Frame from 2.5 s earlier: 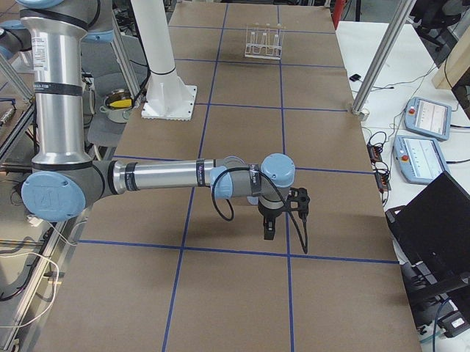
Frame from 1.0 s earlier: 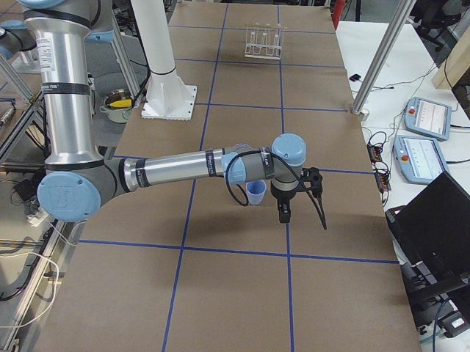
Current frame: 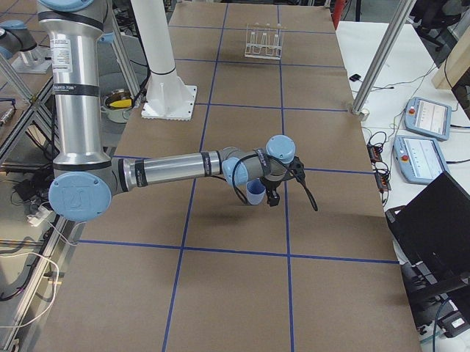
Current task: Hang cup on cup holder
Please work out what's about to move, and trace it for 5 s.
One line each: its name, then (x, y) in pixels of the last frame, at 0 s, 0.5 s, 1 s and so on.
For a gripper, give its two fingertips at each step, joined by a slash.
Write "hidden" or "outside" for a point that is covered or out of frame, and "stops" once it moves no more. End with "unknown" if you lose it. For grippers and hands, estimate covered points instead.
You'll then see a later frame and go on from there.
light blue cup: (256, 192) (255, 192) (254, 190) (253, 188) hidden hidden (272, 96) (264, 71) (257, 46) (248, 35) (242, 32)
robot's left gripper: outside outside outside outside outside outside (284, 1)/outside (279, 9)/outside (266, 27)/(269, 9) (252, 36)/(257, 15) (246, 38)/(251, 17)
robot's right gripper: (263, 181)/(269, 202) (254, 186)/(260, 206) (252, 191)/(257, 208) (255, 194)/(256, 195) (263, 163)/(264, 164) (278, 132)/(278, 133) (272, 107)/(273, 108) (261, 85)/(261, 86) (256, 55)/(256, 56) (247, 42)/(247, 43) (242, 43)/(242, 44)

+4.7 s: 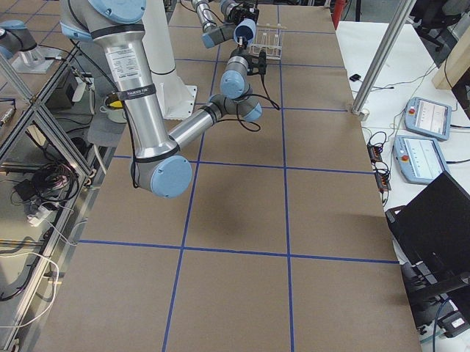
light blue cup: (245, 32) (241, 33) (237, 34) (237, 34) (237, 35) (239, 35) (246, 34) (252, 33) (263, 32) (283, 31) (301, 30)
robot's left gripper: (249, 38)/(254, 16) (245, 39)/(250, 17) (241, 41)/(247, 20) (240, 42)/(245, 21) (238, 43)/(243, 22) (237, 42)/(242, 24) (235, 42)/(240, 27) (240, 37)/(244, 21) (262, 36)/(265, 22) (284, 37)/(286, 28) (300, 25)/(302, 22)
robot's right gripper: (245, 42)/(245, 43) (241, 43)/(241, 44) (237, 44)/(237, 45) (235, 45)/(235, 46) (236, 45)/(236, 46) (237, 45)/(237, 48) (237, 37)/(237, 56) (242, 45)/(243, 66) (267, 70)/(270, 91) (304, 102)/(312, 123) (323, 133)/(332, 152)

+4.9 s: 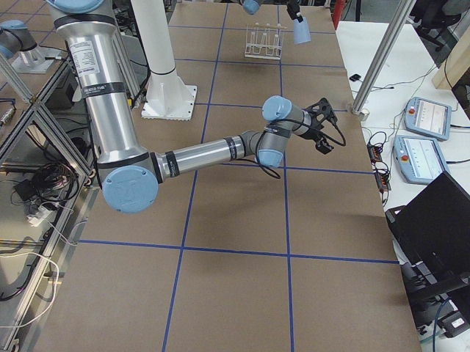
light blue cup: (301, 31) (297, 27) (293, 23) (288, 23) (284, 26) (280, 29) (278, 33) (275, 36) (275, 40) (276, 43) (275, 44)
robot's left gripper: (299, 27)/(301, 23) (304, 13)/(305, 14) (295, 14)/(295, 17) (287, 14)/(287, 18) (283, 19)/(283, 22) (280, 21)/(281, 25) (277, 23)/(278, 27) (270, 20)/(271, 24) (268, 21)/(268, 23) (268, 17)/(268, 21) (271, 2)/(270, 7)
robot's right gripper: (322, 130)/(331, 149) (317, 155)/(325, 175) (308, 168)/(311, 190) (302, 175)/(304, 197) (300, 178)/(301, 200) (299, 180)/(299, 202) (298, 180)/(299, 202) (298, 180)/(298, 202) (298, 180)/(298, 202) (296, 178)/(297, 201) (289, 189)/(290, 213)

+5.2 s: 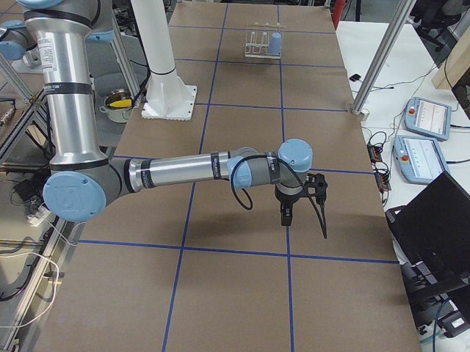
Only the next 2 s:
robot's right gripper: (284, 197)/(284, 221) (274, 212)/(273, 237) (271, 221)/(269, 246) (272, 217)/(269, 241) (272, 215)/(269, 239)

